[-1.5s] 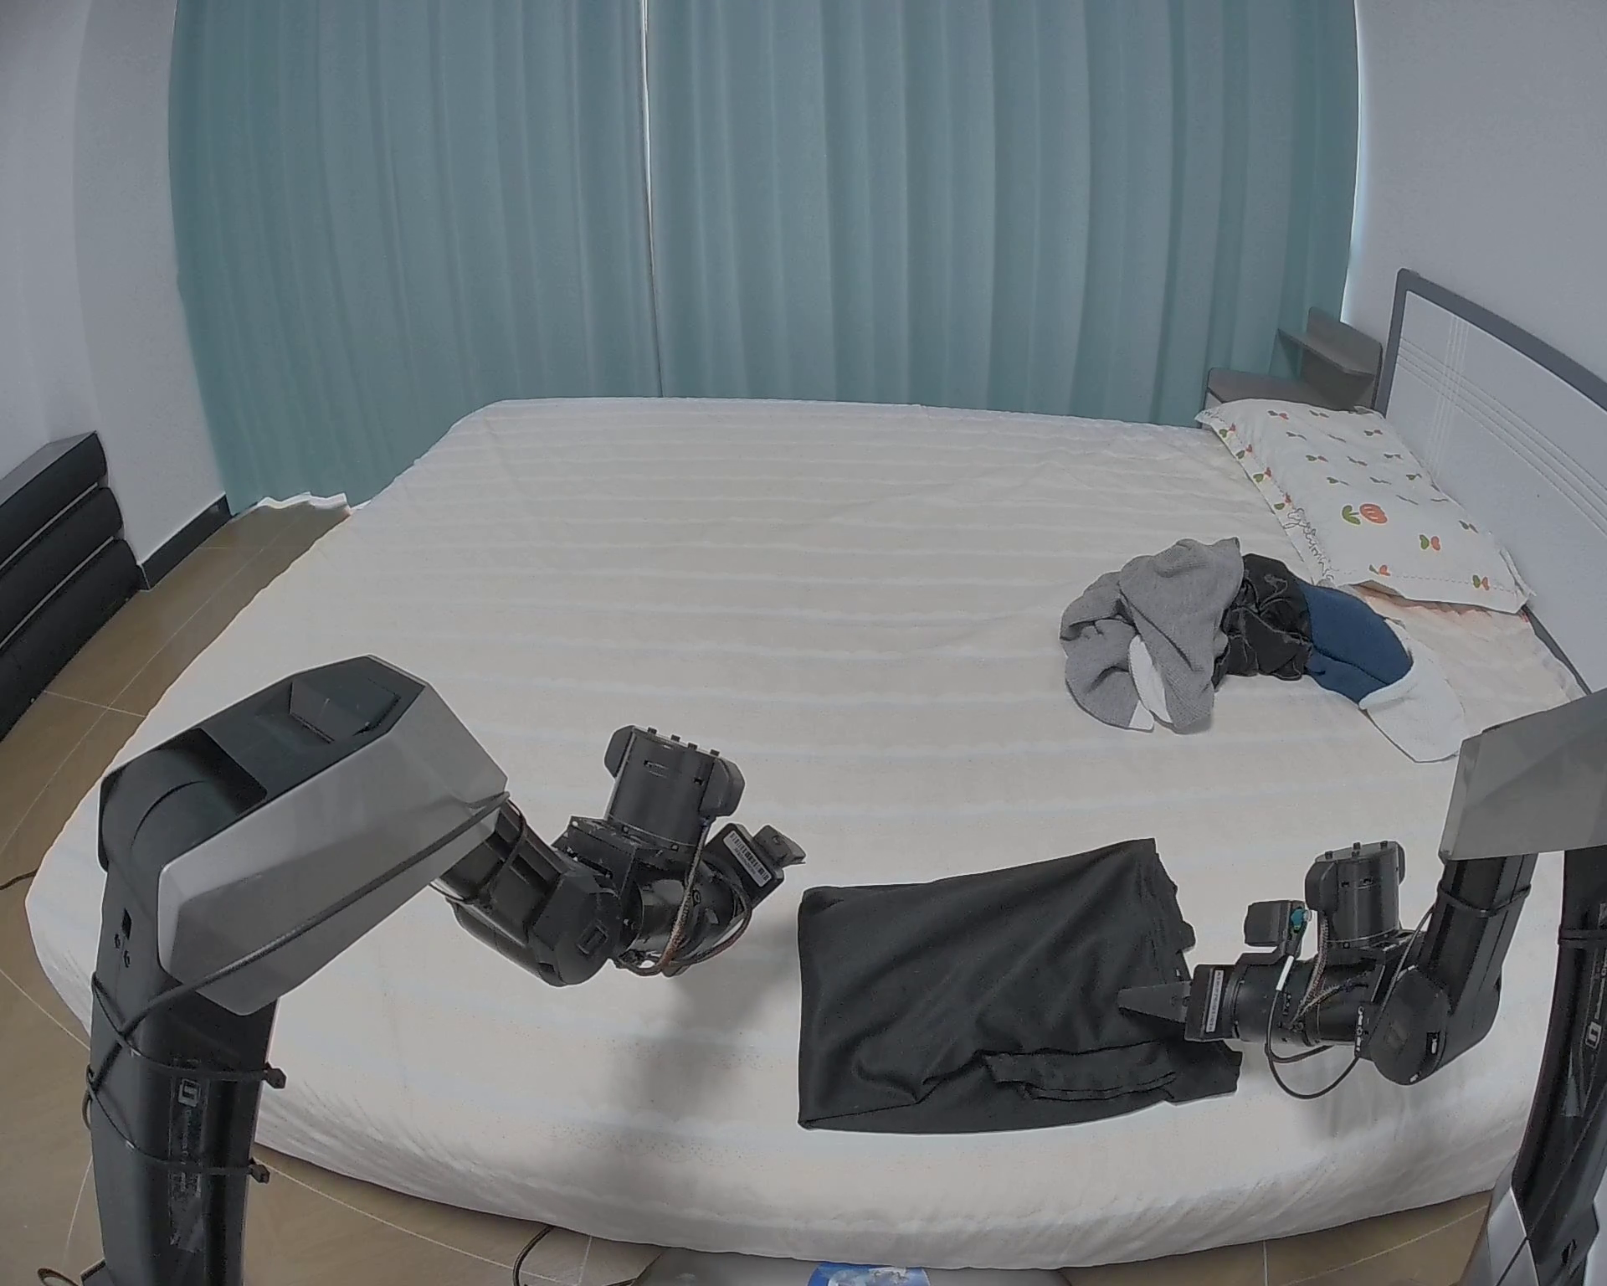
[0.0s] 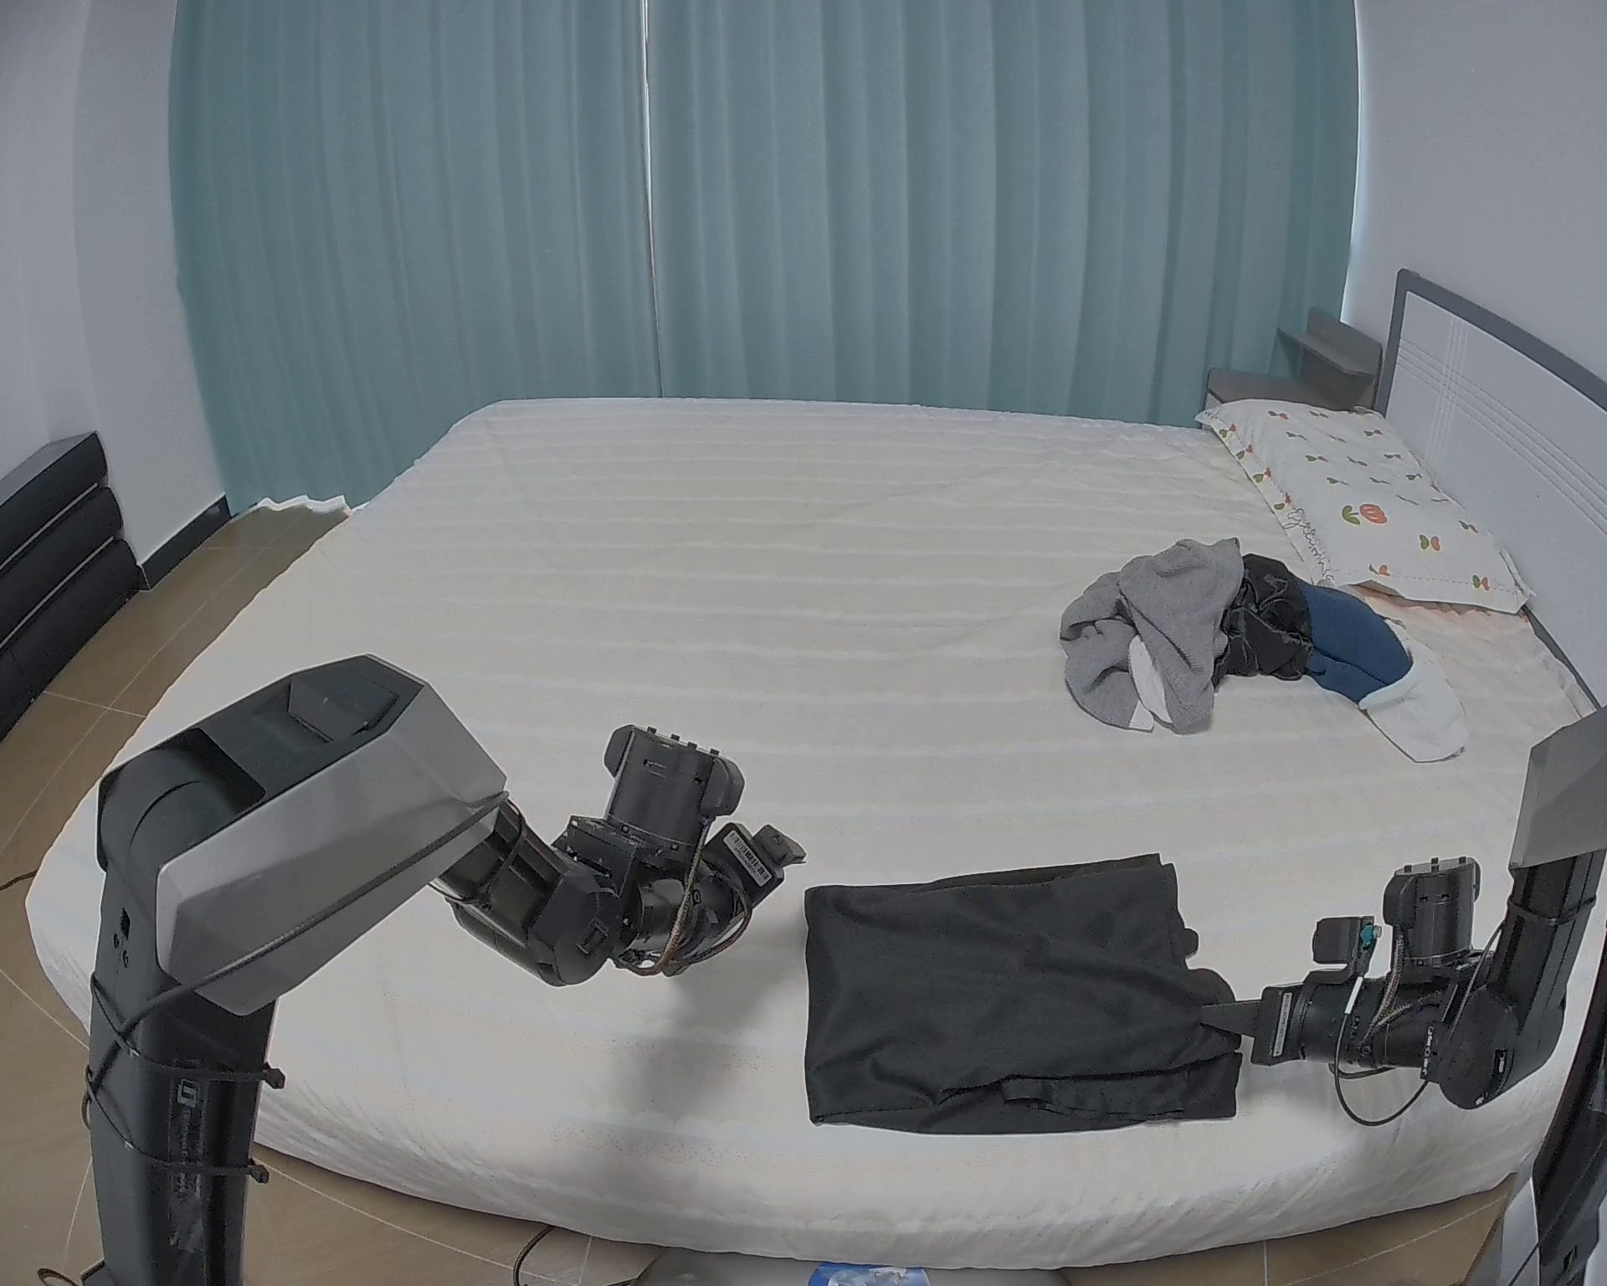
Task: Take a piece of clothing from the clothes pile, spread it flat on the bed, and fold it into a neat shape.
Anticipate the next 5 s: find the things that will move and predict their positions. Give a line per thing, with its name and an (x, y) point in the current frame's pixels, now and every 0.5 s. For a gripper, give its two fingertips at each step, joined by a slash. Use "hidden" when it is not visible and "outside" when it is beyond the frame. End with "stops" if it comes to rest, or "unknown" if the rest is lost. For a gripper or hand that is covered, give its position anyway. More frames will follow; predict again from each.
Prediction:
robot's left gripper: (709, 934)/(795, 857) (710, 933)/(795, 856) (710, 934)/(795, 857) (709, 934)/(795, 857) (710, 934)/(795, 857) (719, 926)/(806, 849) (762, 921)/(856, 855) (771, 928)/(866, 865) (772, 929)/(867, 868) (798, 916)/(879, 867) (824, 886)/(830, 883)
robot's right gripper: (1205, 1001)/(1222, 999) (1183, 991)/(1249, 1006) (1170, 1019)/(1237, 1035) (1209, 1029)/(1213, 1030) (1224, 1026)/(1229, 1026) (1194, 996)/(1265, 1004) (1143, 840)/(1207, 879) (1117, 849)/(1146, 868) (1160, 841)/(1163, 844) stops

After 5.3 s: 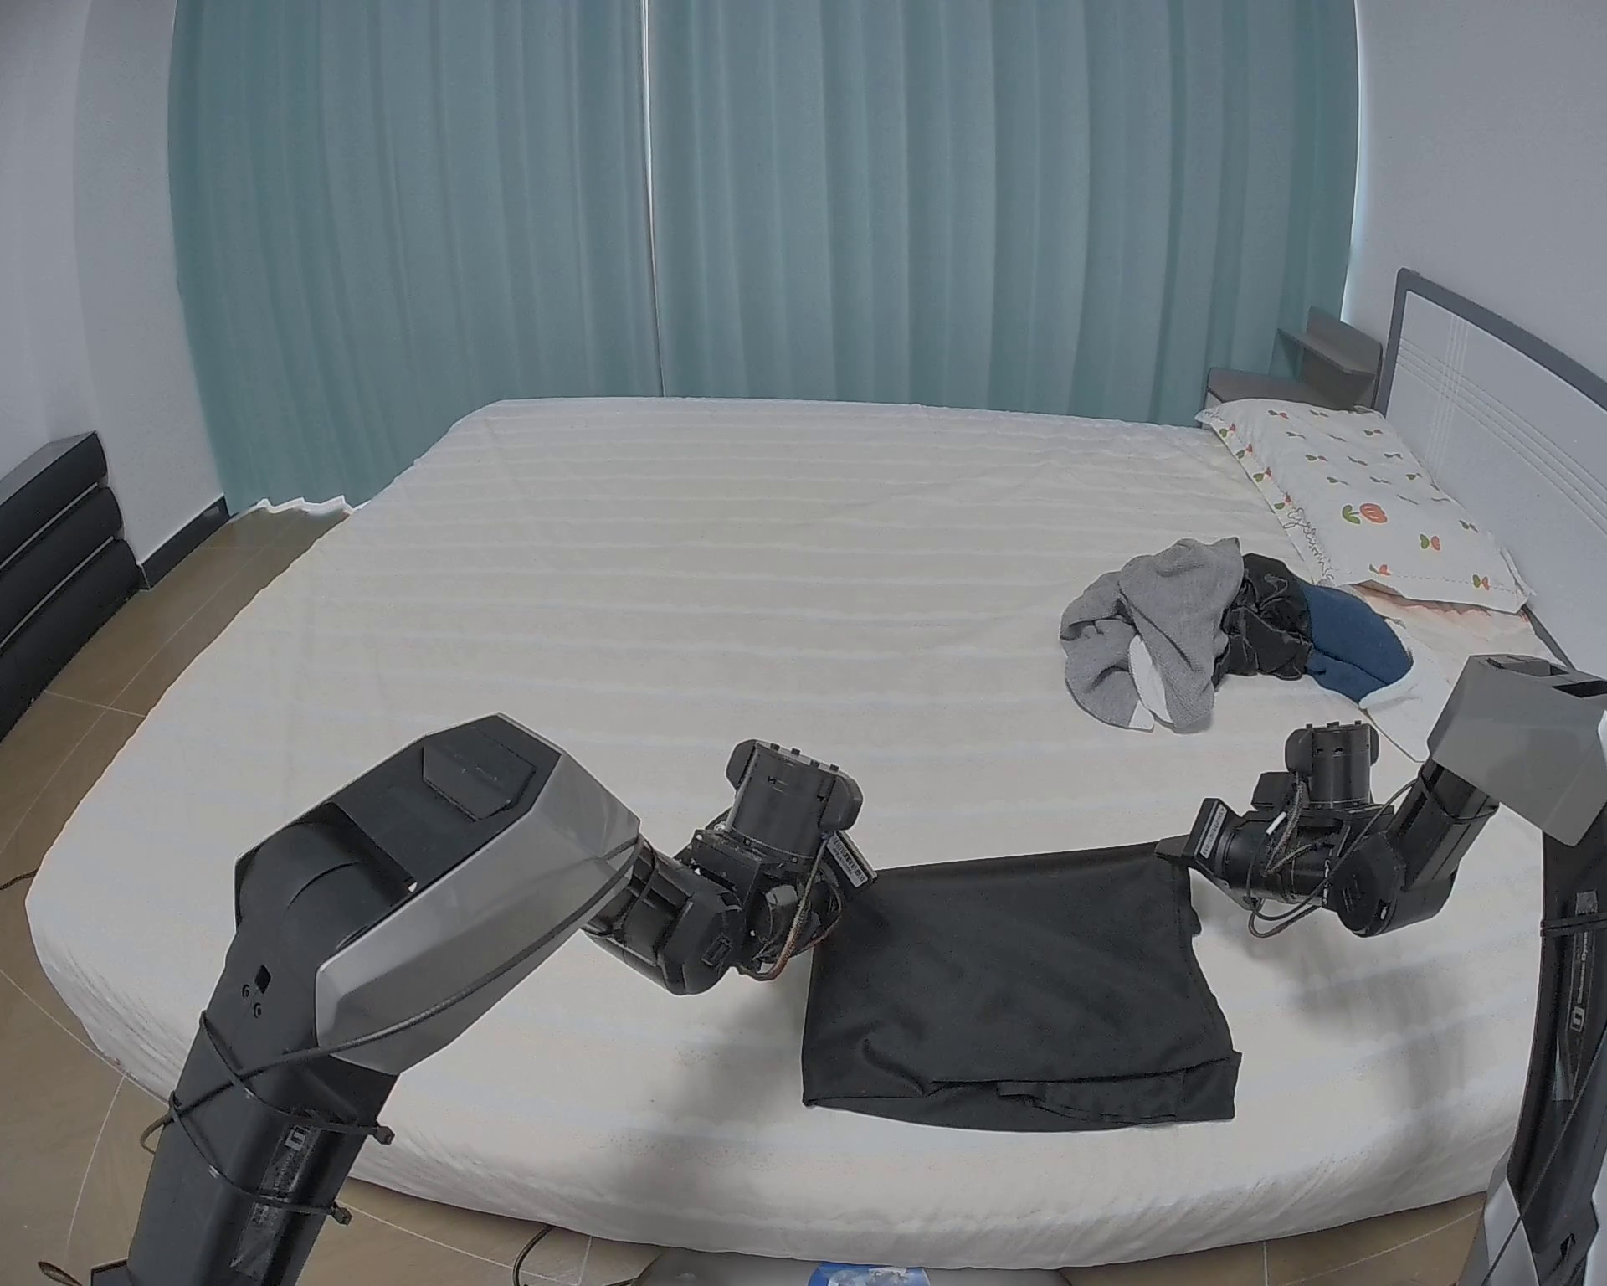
robot's left gripper: (819, 881)/(824, 877) (813, 890)/(831, 876) (767, 914)/(854, 842) (740, 911)/(824, 835) stops
robot's right gripper: (1165, 835)/(1168, 838) (1155, 830)/(1176, 846) (1160, 865)/(1225, 914) (1165, 955)/(1236, 999) (1159, 974)/(1232, 1015) (1191, 1010)/(1198, 1013) (1210, 1010)/(1214, 1012) (1234, 1029)/(1239, 1030) (1199, 1020)/(1257, 1036) (1165, 865)/(1234, 916) (1133, 833)/(1185, 880)

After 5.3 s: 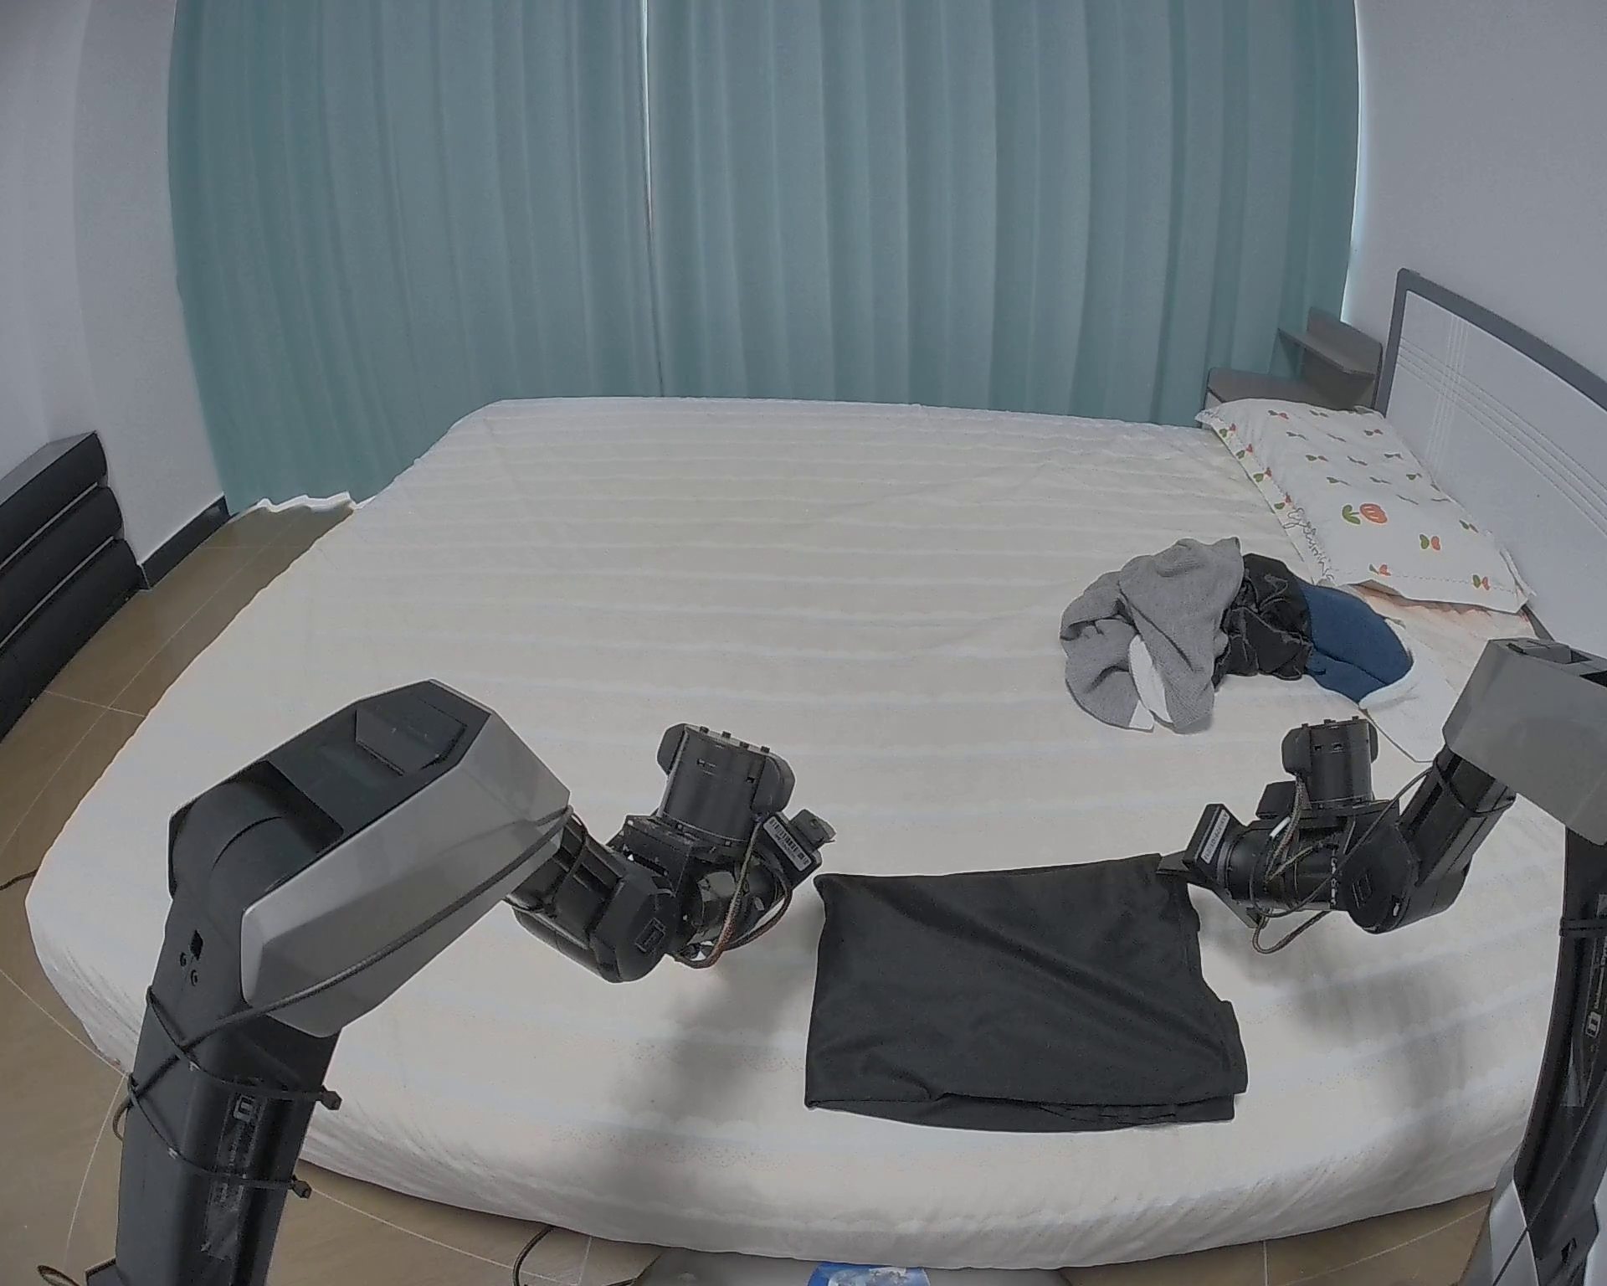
robot's left gripper: (739, 910)/(824, 836) (738, 911)/(823, 837) (741, 927)/(828, 855) (752, 1012)/(861, 969) (770, 1046)/(889, 1026) (824, 1042)/(832, 1041) (814, 1055)/(821, 1055) (798, 1066)/(829, 1062) (777, 1001)/(891, 960) (795, 923)/(897, 873) (835, 896)/(847, 889)
robot's right gripper: (1167, 854)/(1170, 858) (1192, 833)/(1195, 836) (1199, 831)/(1202, 834) (1198, 838)/(1201, 842) (1194, 835)/(1197, 838) (1195, 829)/(1198, 832) (1196, 825)/(1199, 828) (1194, 830)/(1198, 834) (1177, 803)/(1234, 868) (1180, 936)/(1246, 991) (1182, 1026)/(1256, 1061)

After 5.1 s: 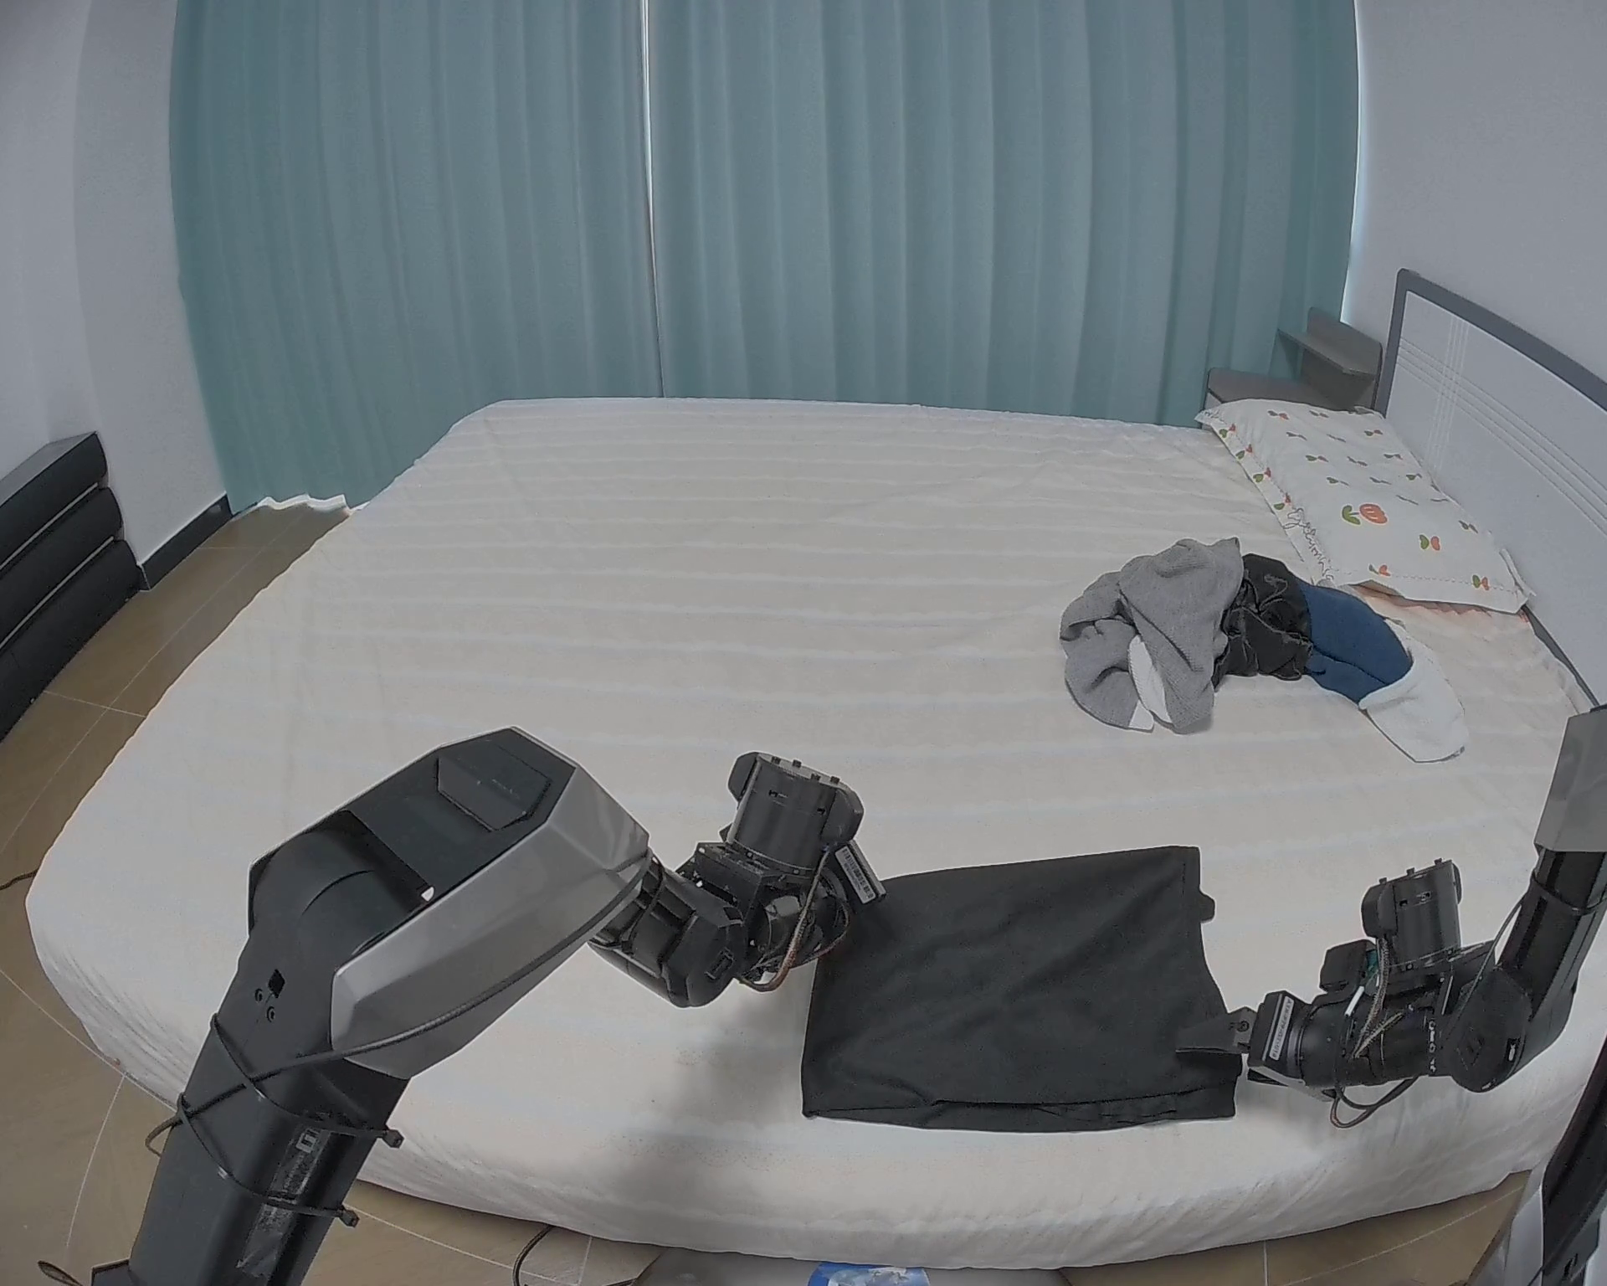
black folded trousers: (1019, 995) (1015, 993) (1017, 995) (1017, 995) (1015, 977) (1013, 960) (995, 950) (961, 954) (958, 962) stops
robot's left gripper: (834, 888)/(840, 884) (827, 879)/(832, 875) (797, 898)/(857, 859) (777, 929)/(870, 868) (766, 960)/(866, 907) (774, 951)/(874, 898) (778, 937)/(876, 881) (739, 924)/(838, 869) (740, 941)/(839, 895) (766, 931)/(847, 895) (782, 934)/(788, 931)
robot's right gripper: (1188, 1033)/(1250, 1062) (1220, 1071)/(1224, 1073) (1217, 1071)/(1235, 1079) (1202, 1004)/(1272, 1043) (1217, 969)/(1279, 1022) stops

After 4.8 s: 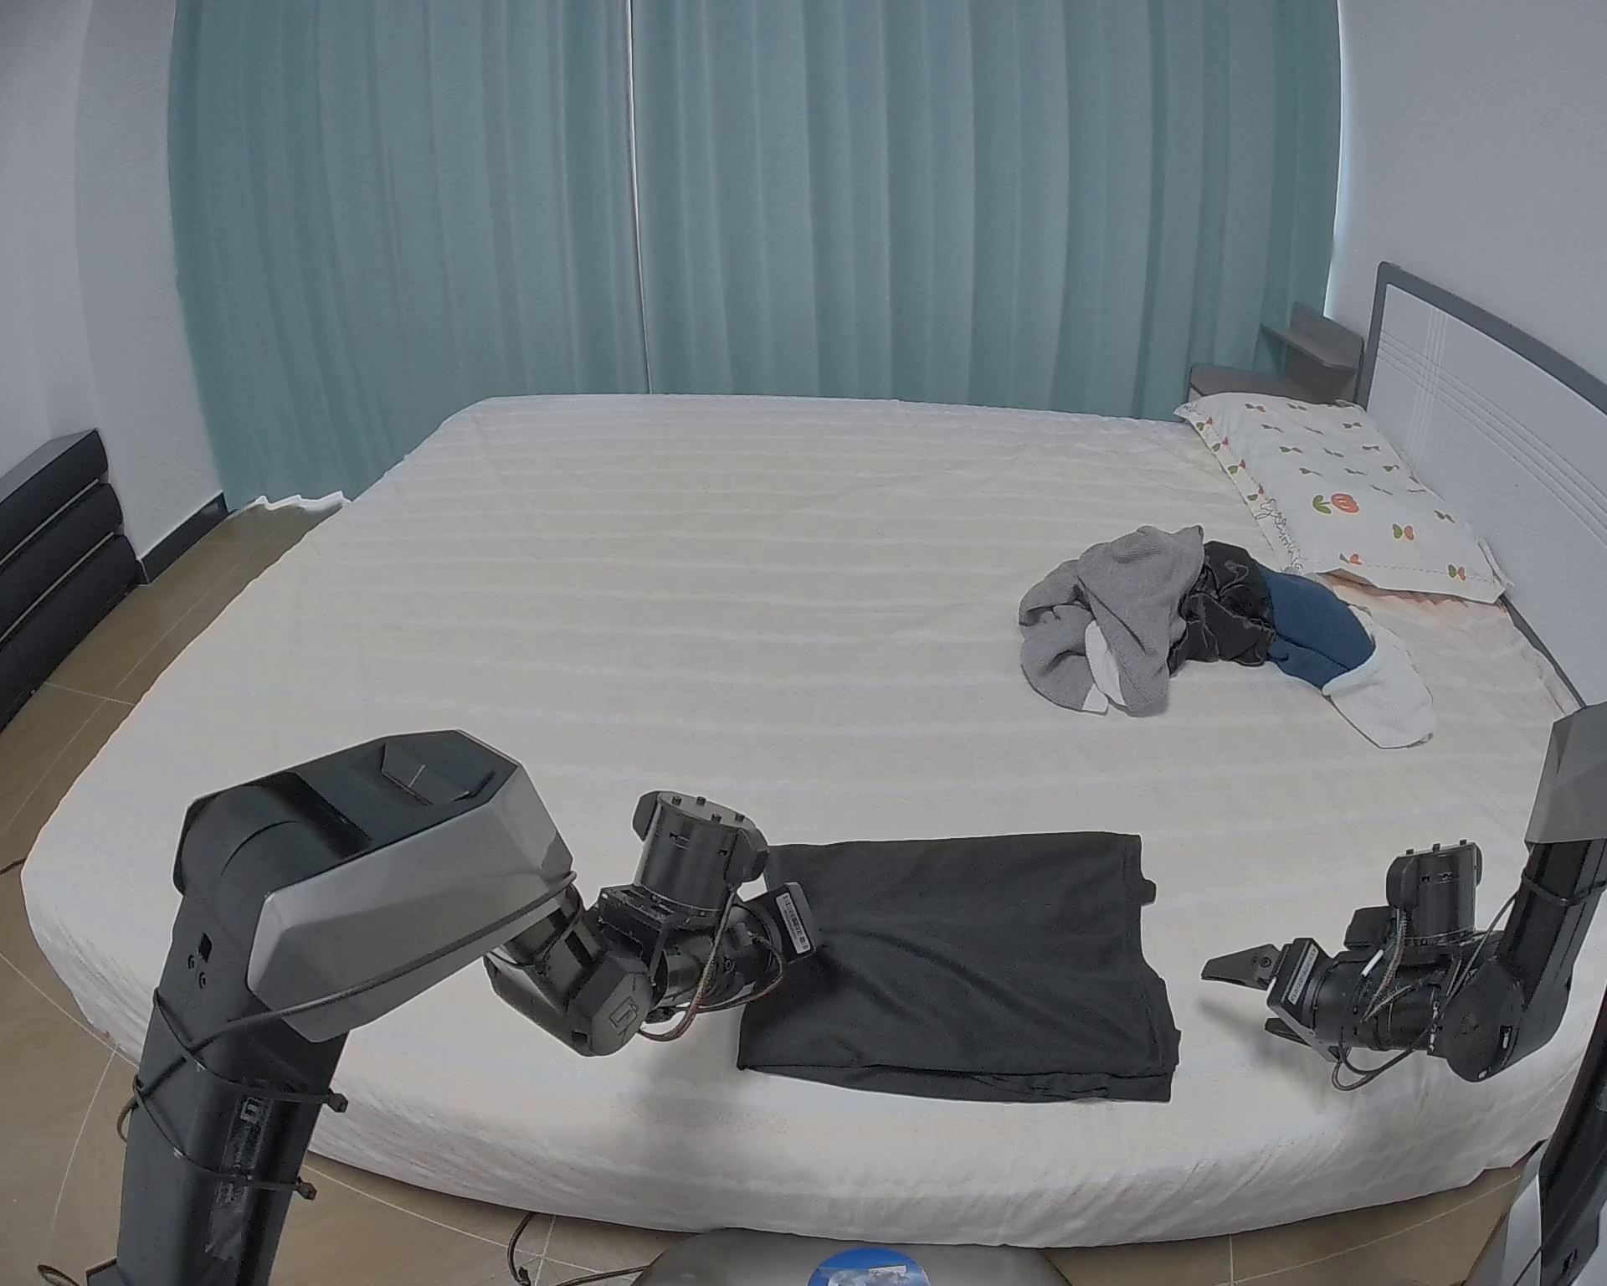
black folded trousers: (954, 967) (945, 969) (939, 970) (937, 968) (927, 968) (910, 969) (896, 970) (896, 972) (904, 985) stops
robot's left gripper: (790, 930)/(796, 927) (771, 933)/(778, 930) (761, 927)/(768, 924) (751, 924)/(758, 921) (728, 925)/(734, 922) (709, 926)/(715, 922) (701, 925)/(707, 921) (707, 928)/(713, 925) (670, 959)/(763, 896) (647, 955)/(739, 889) (586, 887)/(678, 809)
robot's right gripper: (1210, 959)/(1271, 1013) (1213, 957)/(1273, 1011) (1214, 957)/(1274, 1011) (1217, 951)/(1276, 1006) (1217, 950)/(1276, 1005) (1220, 944)/(1278, 1000) (1217, 939)/(1274, 999) (1216, 940)/(1274, 999) (1217, 939)/(1274, 998) (1189, 951)/(1249, 1008) (1171, 917)/(1245, 967)

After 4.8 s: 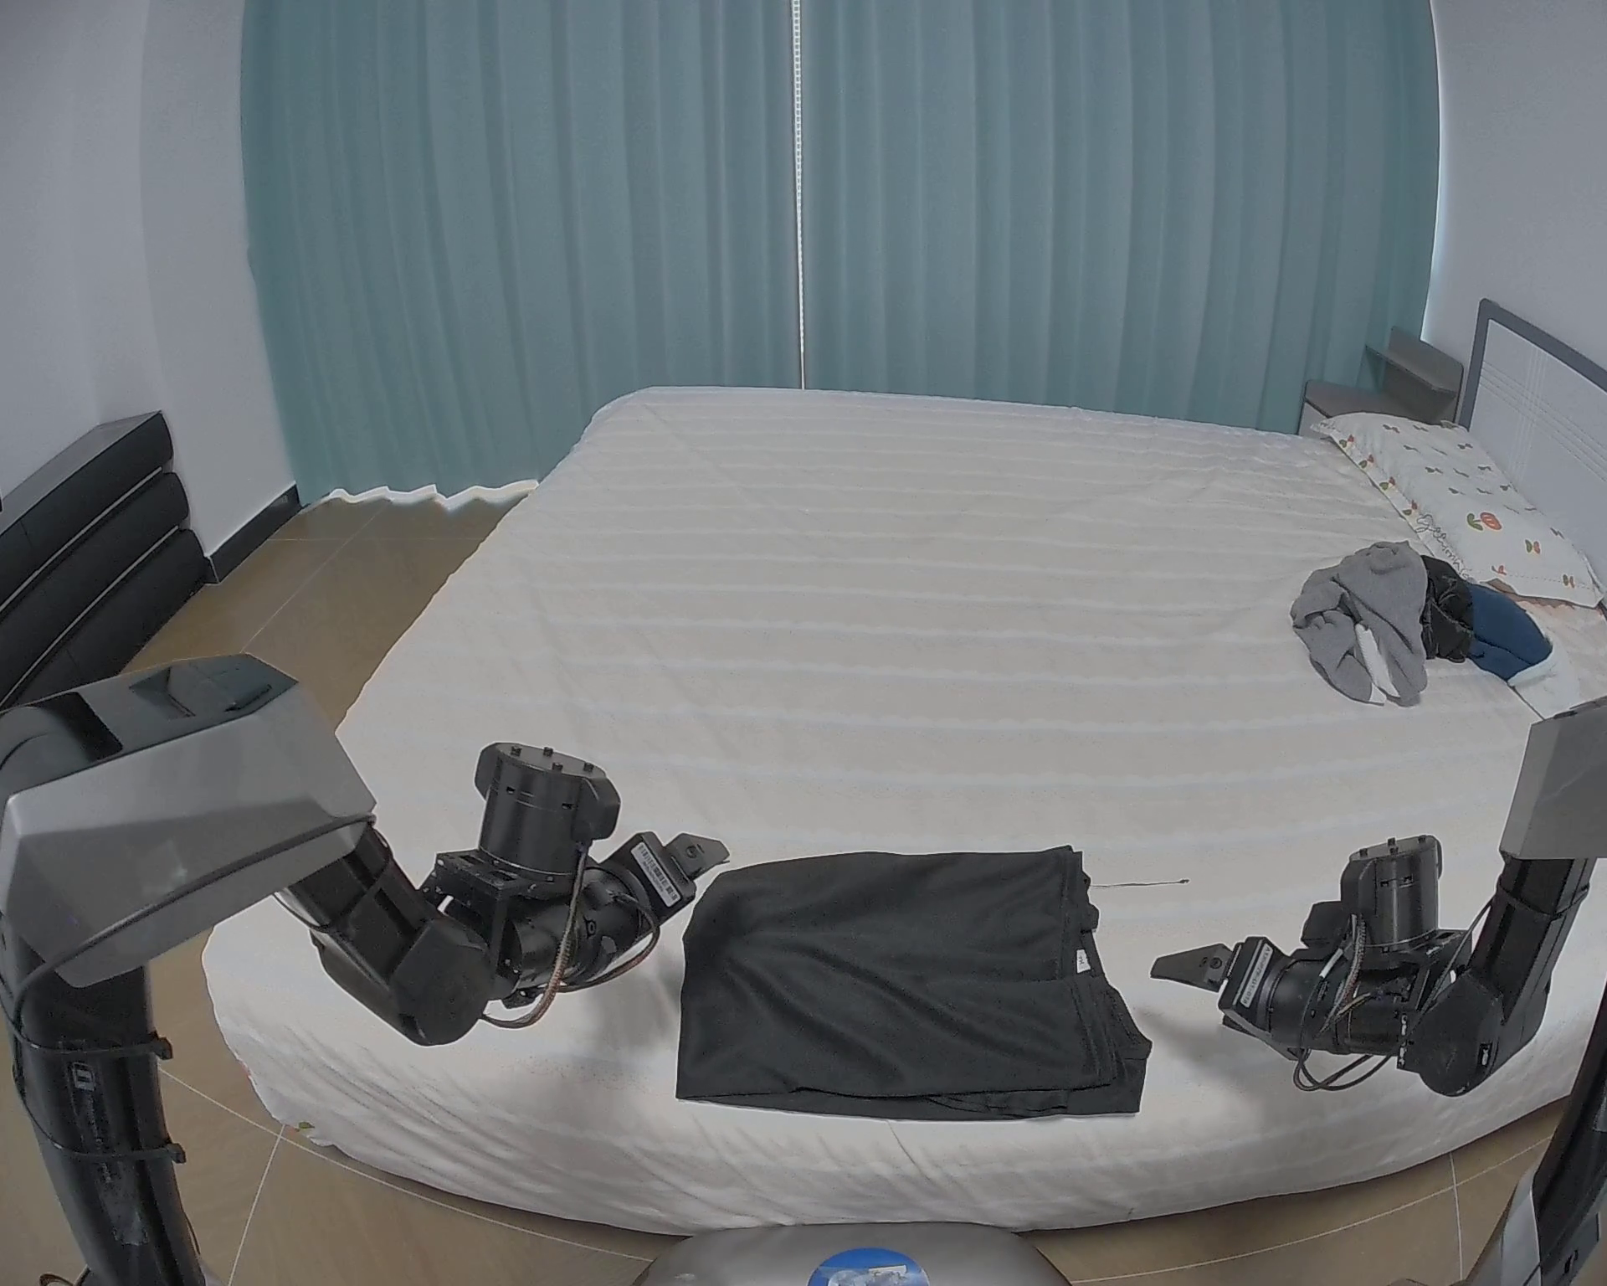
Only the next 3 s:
robot's left gripper: (622, 921)/(713, 850) (493, 815)/(590, 732) (245, 735)/(353, 663) outside outside outside/(14, 994) (52, 1050)/(157, 1104)
robot's right gripper: (1160, 953)/(1230, 1003) (1249, 833)/(1326, 879) (1425, 882)/(1493, 894) (1553, 1002)/outside (1594, 1062)/outside (1577, 1026)/outside (1517, 1073)/(1605, 1009)

